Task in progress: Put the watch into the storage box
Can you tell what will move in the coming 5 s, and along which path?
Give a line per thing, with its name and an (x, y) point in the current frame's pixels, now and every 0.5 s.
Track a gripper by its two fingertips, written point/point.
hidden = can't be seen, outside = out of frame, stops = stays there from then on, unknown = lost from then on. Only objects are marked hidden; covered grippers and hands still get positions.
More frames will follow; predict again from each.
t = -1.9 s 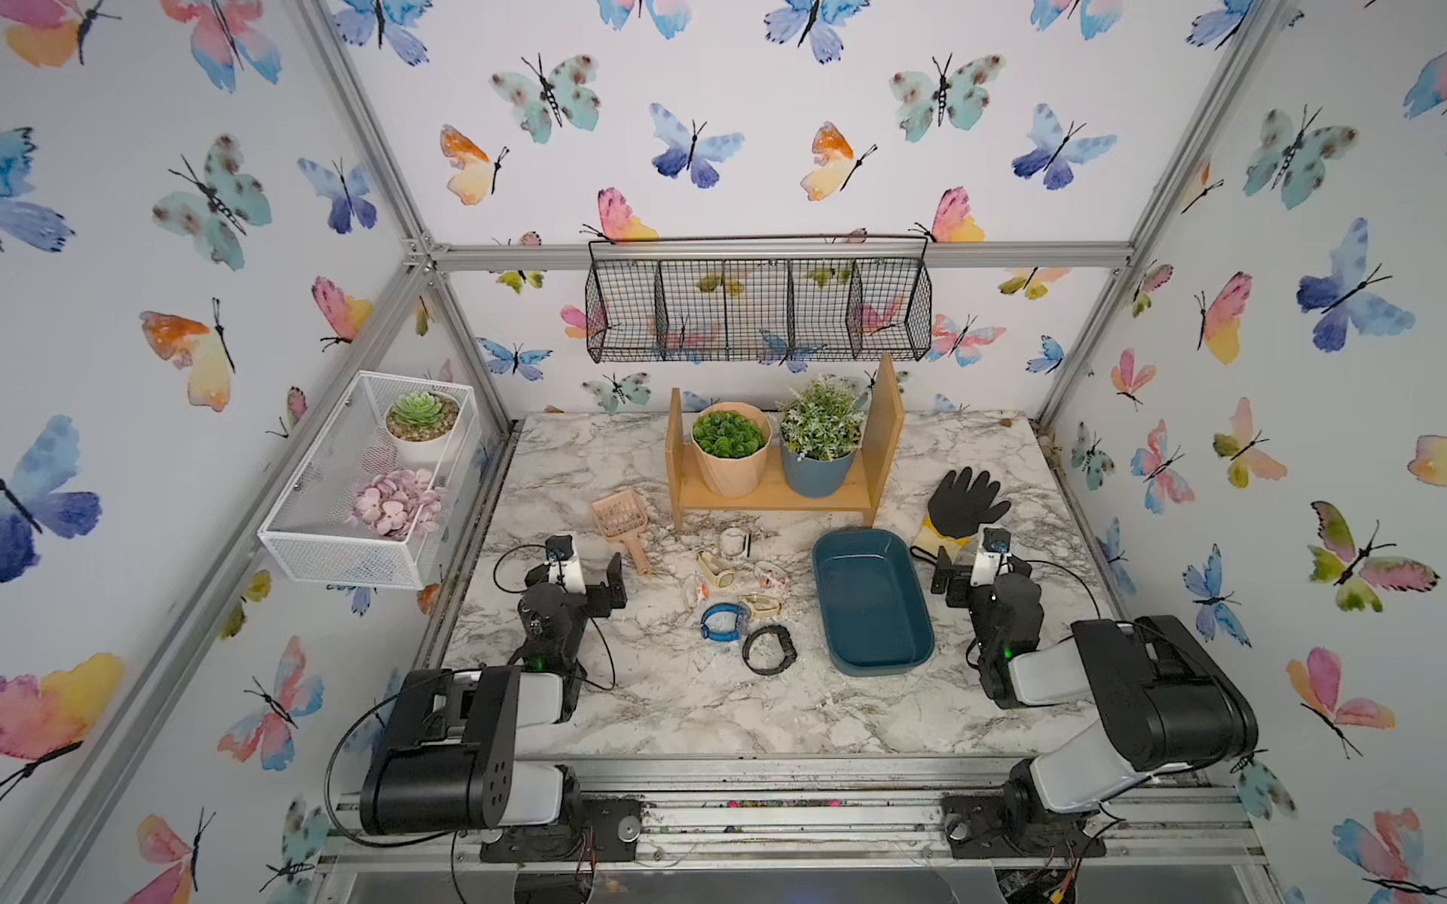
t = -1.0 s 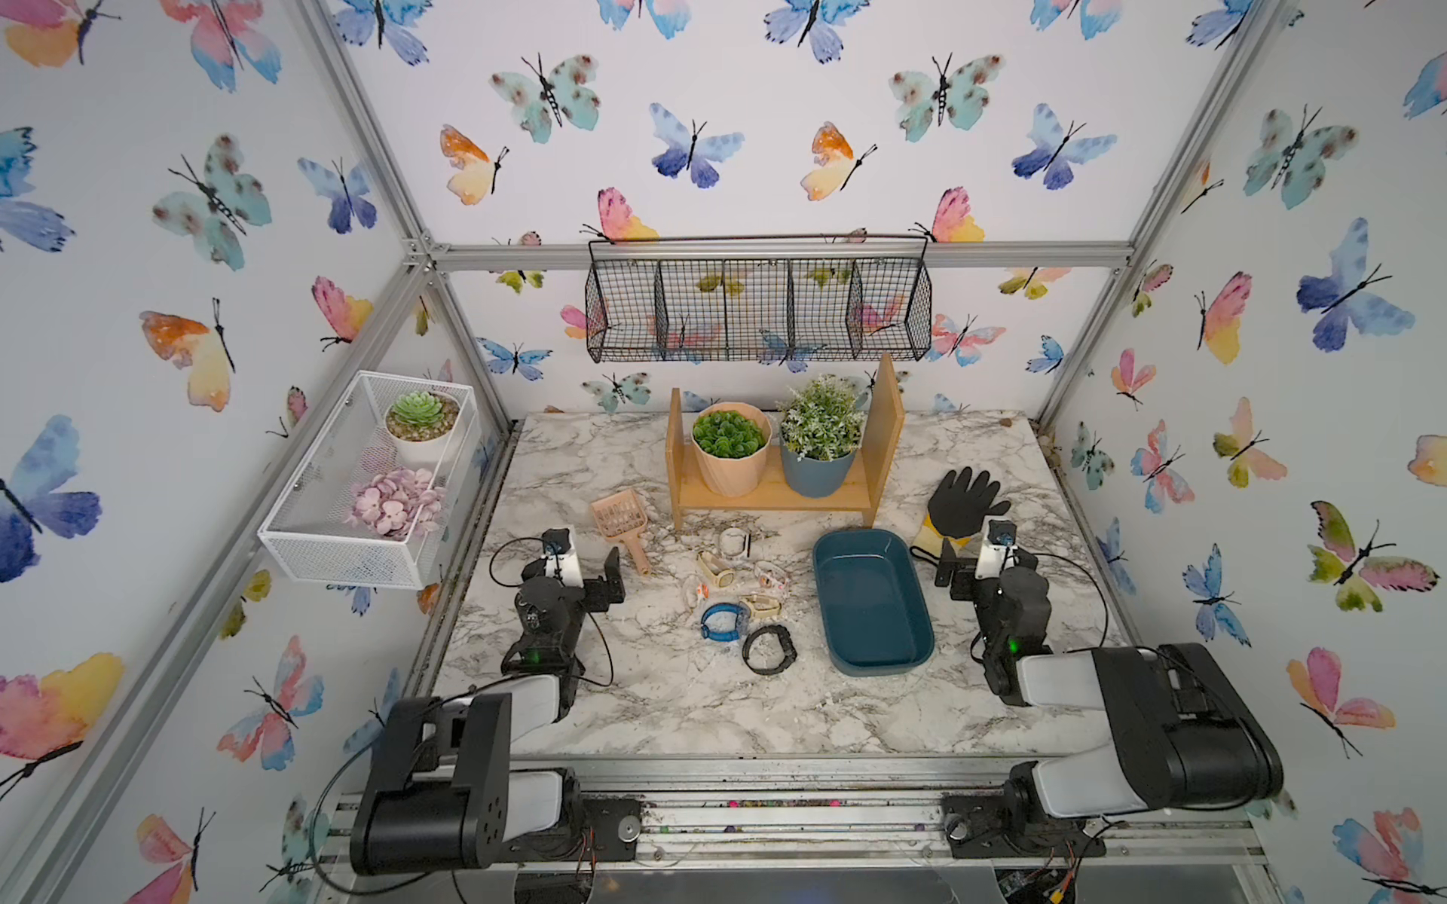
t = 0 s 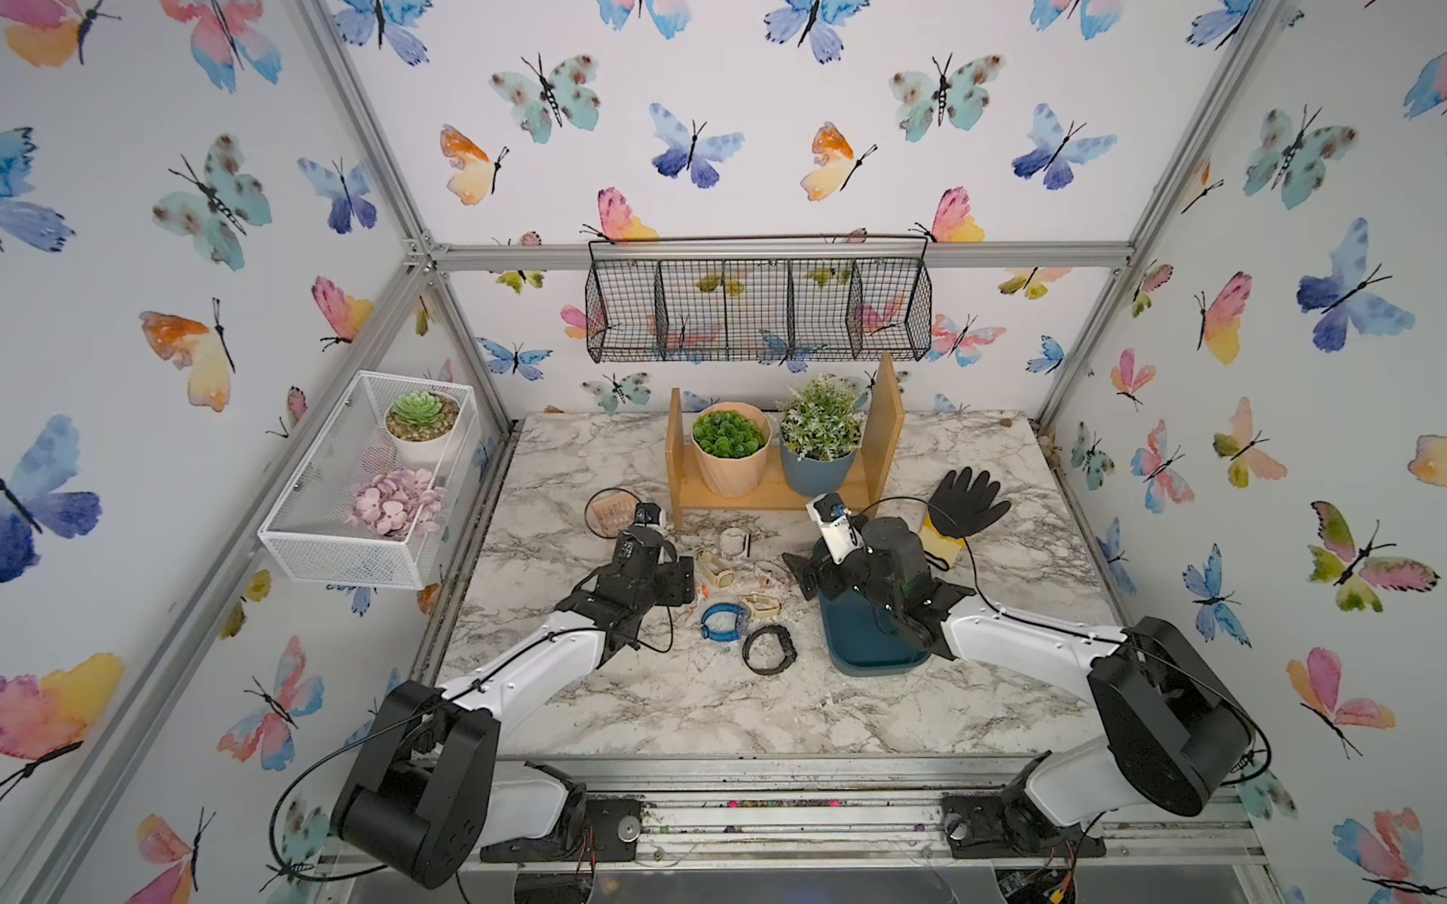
rose-gold and white watch: (703, 592) hidden hidden hidden hidden hidden (861, 551) hidden (850, 579) hidden hidden
left gripper: (647, 560)/(690, 560) (676, 581)/(708, 585) (687, 584)/(707, 588) (696, 588)/(705, 590) (730, 563)/(739, 565) (800, 545)/(807, 549) (853, 555)/(860, 560) (849, 569)/(856, 573) (828, 545)/(847, 565) (744, 540)/(777, 552) (696, 544)/(731, 551)
right gripper: (782, 558)/(823, 538) (785, 563)/(823, 540) (785, 564)/(823, 541) (785, 565)/(823, 542) (787, 554)/(828, 533) (852, 513)/(898, 502) (875, 521)/(918, 511) (875, 533)/(916, 520) (857, 541)/(899, 526) (811, 550)/(854, 532) (789, 555)/(830, 535)

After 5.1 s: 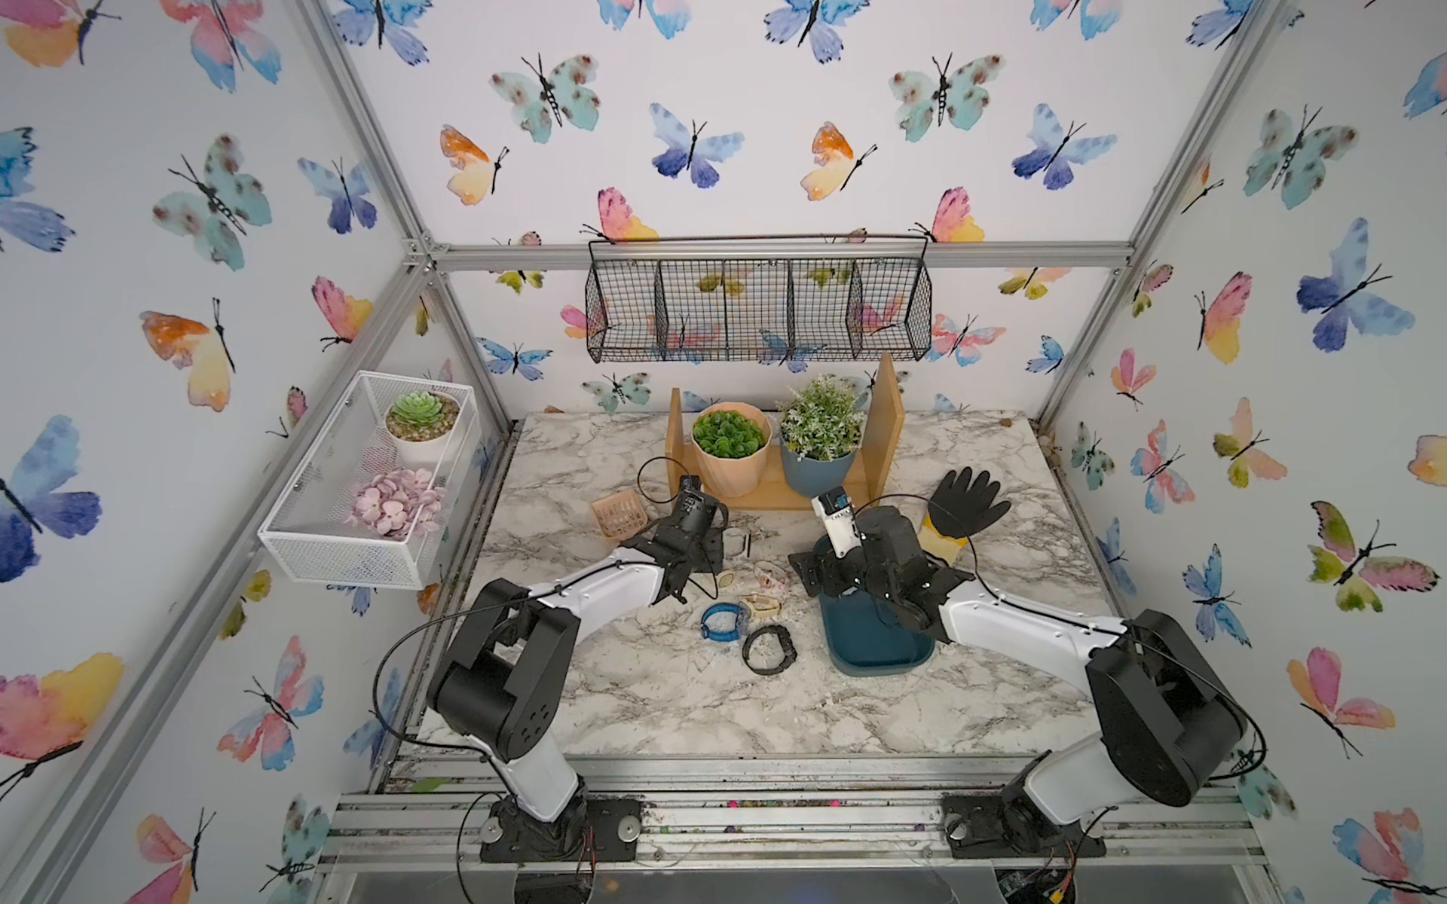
beige strap watch: (717, 565) hidden hidden hidden hidden hidden hidden hidden (798, 550) (858, 559) (881, 582)
left gripper: (692, 545)/(726, 551) (696, 558)/(723, 565) (711, 559)/(720, 561) (732, 545)/(742, 547) (712, 544)/(743, 552) (705, 559)/(729, 565) (713, 560)/(722, 563) (725, 544)/(734, 547) (787, 541)/(794, 546) (850, 550)/(856, 554) (875, 569)/(882, 576)
right gripper: (787, 556)/(828, 536) (785, 556)/(825, 536) (783, 553)/(823, 533) (787, 547)/(828, 527) (789, 546)/(830, 525) (789, 550)/(830, 529) (789, 551)/(830, 531) (795, 547)/(837, 527) (840, 519)/(887, 504) (876, 527)/(919, 516) (886, 531)/(927, 520)

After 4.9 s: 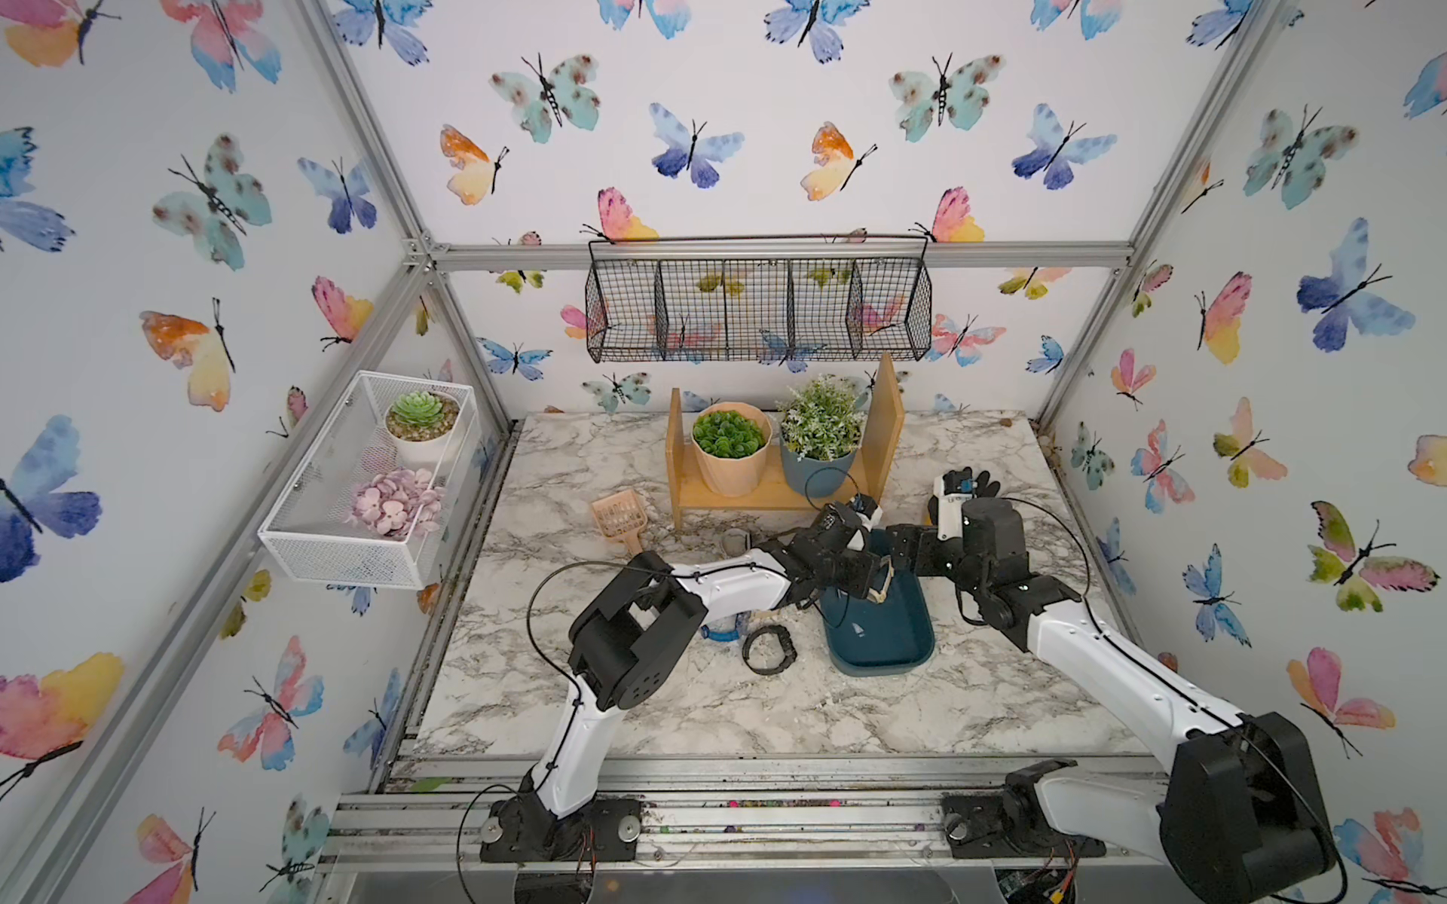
white and silver watch: (737, 542) (737, 542) (737, 542) hidden hidden (737, 543) (740, 548) (787, 556) (844, 576) (864, 601) (858, 604)
left gripper: (875, 570)/(882, 574) (873, 565)/(886, 585) (859, 551)/(875, 573) (755, 519)/(784, 532) (723, 534)/(752, 543) (720, 543)/(741, 551) (731, 547)/(738, 552) (774, 553)/(780, 557) (830, 573)/(837, 578) (857, 597)/(864, 601) (854, 592)/(865, 609)
right gripper: (886, 531)/(927, 520) (884, 533)/(925, 522) (874, 537)/(917, 525) (830, 554)/(871, 538) (805, 554)/(845, 536) (798, 558)/(839, 540) (801, 557)/(841, 539) (838, 541)/(881, 525) (873, 541)/(913, 528) (882, 554)/(920, 540) (880, 555)/(919, 542)

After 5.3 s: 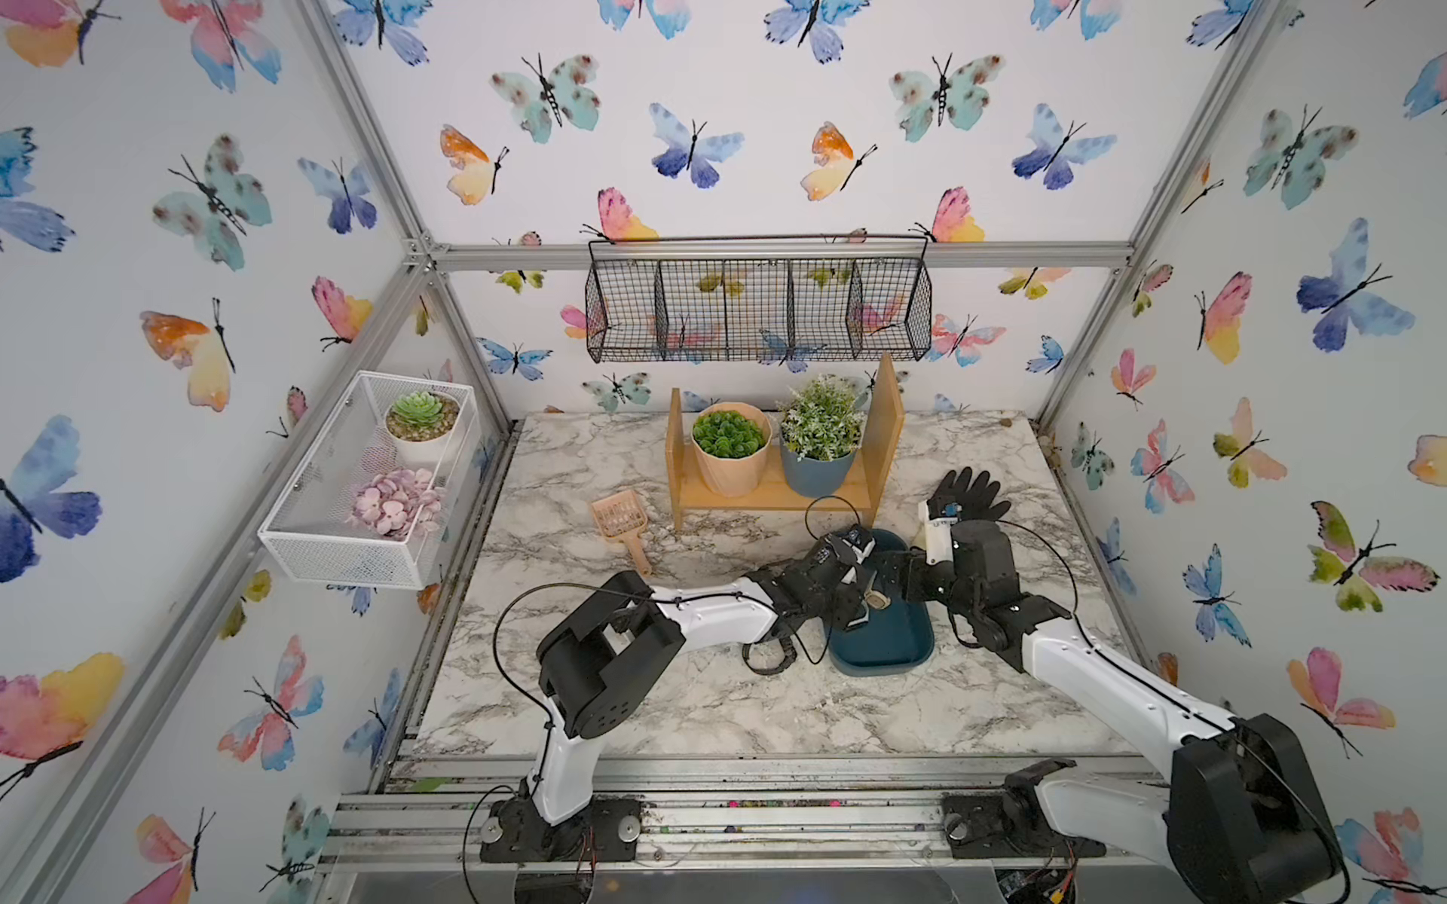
pink strap watch: hidden hidden (769, 579) hidden hidden hidden hidden hidden hidden (828, 576) (828, 576)
left gripper: (852, 590)/(866, 612) (762, 563)/(785, 581) (673, 568)/(707, 577) (658, 572)/(692, 581) (658, 576)/(693, 585) (659, 576)/(695, 585) (677, 570)/(712, 579) (720, 567)/(752, 579) (754, 570)/(784, 586) (749, 566)/(778, 582) (728, 566)/(759, 581)
right gripper: (879, 556)/(918, 542) (812, 570)/(851, 550) (769, 566)/(800, 548) (751, 574)/(777, 560) (754, 579)/(772, 568) (754, 577)/(761, 573) (762, 564)/(769, 559) (800, 559)/(807, 555) (834, 572)/(841, 567) (823, 574)/(842, 564) (816, 562)/(846, 547)

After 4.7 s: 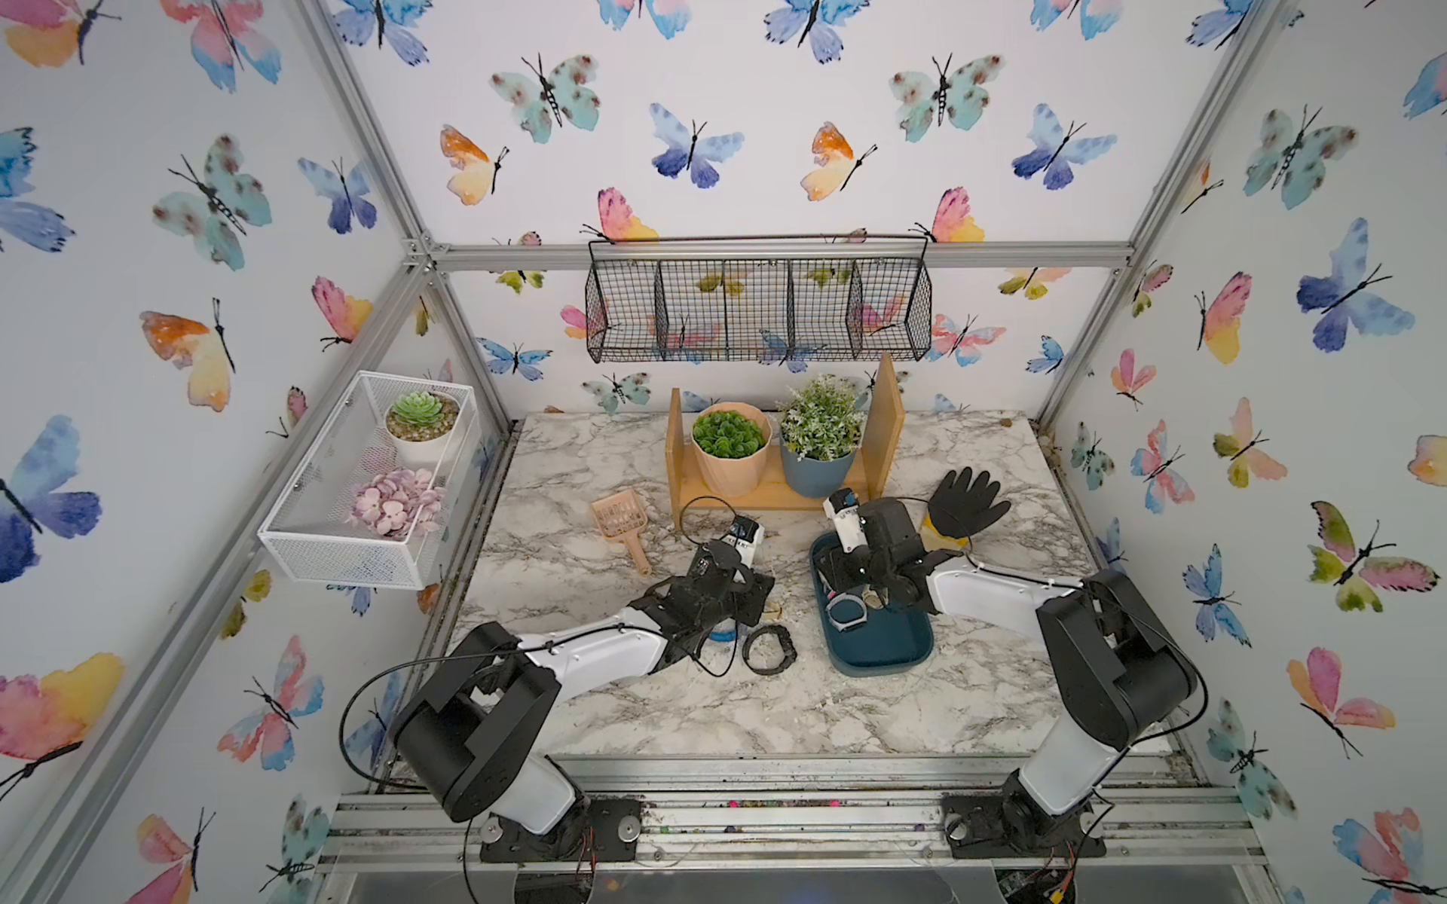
blue watch: (723, 621) (723, 621) (723, 621) (726, 619) (728, 617) (728, 617) (730, 617) (743, 604) (789, 586) (854, 576) (871, 579)
left gripper: (746, 565)/(775, 581) (717, 567)/(748, 581) (701, 598)/(729, 610) (702, 613)/(718, 620) (699, 603)/(723, 611) (700, 602)/(728, 611) (712, 607)/(726, 612) (727, 597)/(736, 601) (770, 580)/(778, 585) (838, 565)/(845, 570) (859, 564)/(866, 570)
right gripper: (818, 572)/(846, 558) (814, 556)/(846, 540) (785, 564)/(818, 545) (770, 571)/(804, 551) (769, 577)/(801, 557) (769, 579)/(800, 558) (769, 579)/(800, 558) (780, 560)/(814, 541) (814, 536)/(853, 520) (862, 527)/(903, 513) (873, 533)/(913, 520)

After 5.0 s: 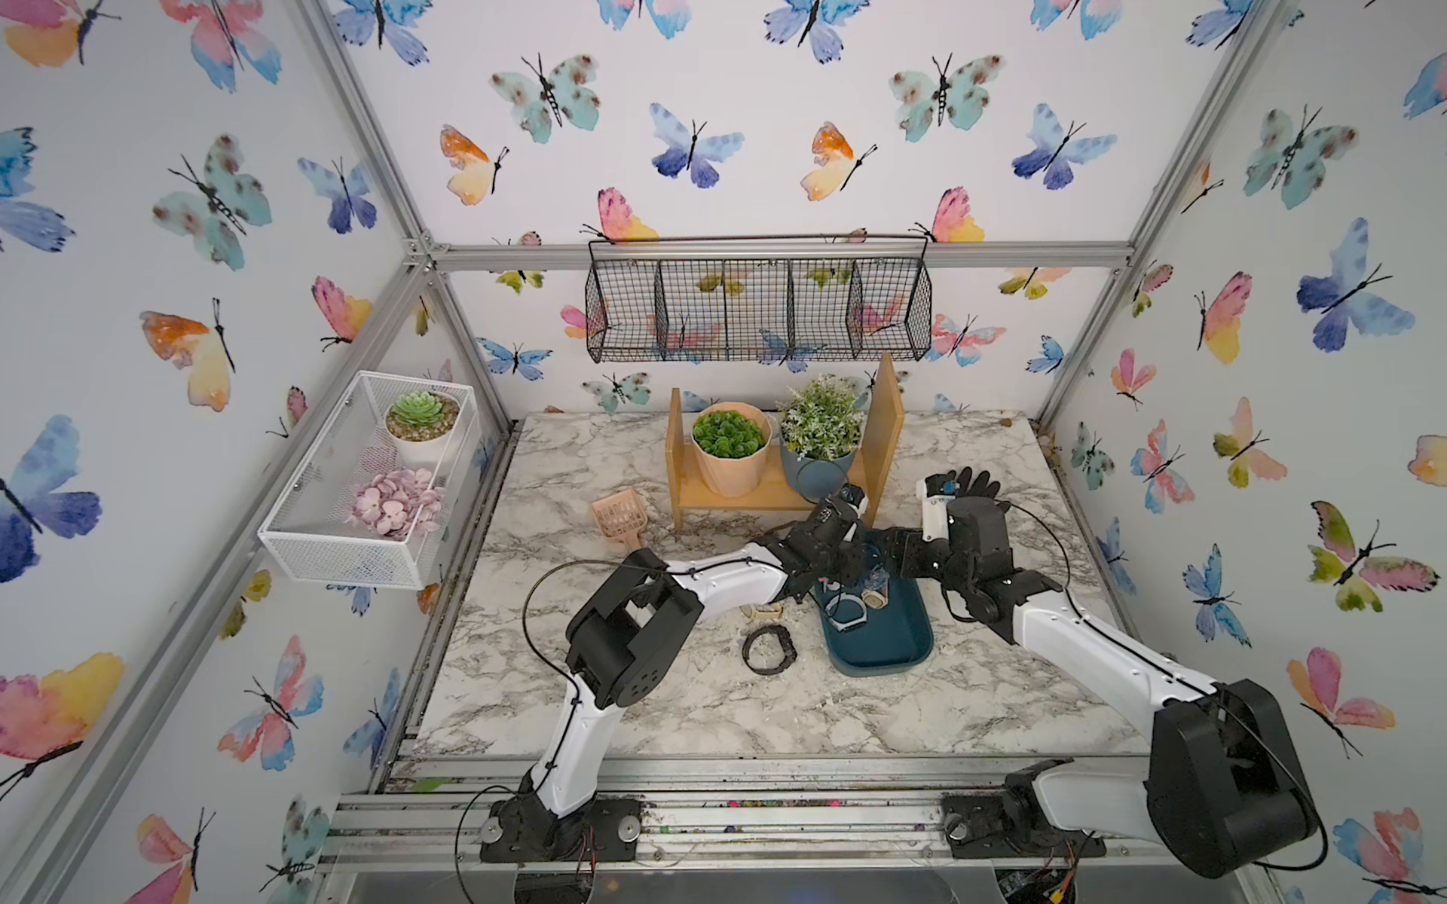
left gripper: (859, 565)/(866, 570) (857, 551)/(873, 574) (815, 533)/(837, 555) (733, 514)/(768, 524) (688, 549)/(724, 558) (676, 558)/(712, 567) stops
right gripper: (873, 533)/(913, 520) (873, 533)/(913, 520) (856, 539)/(896, 524) (790, 582)/(823, 560) (764, 606)/(789, 585) (757, 619)/(778, 596) (754, 618)/(773, 597) (751, 618)/(769, 598) (751, 616)/(763, 603) stops

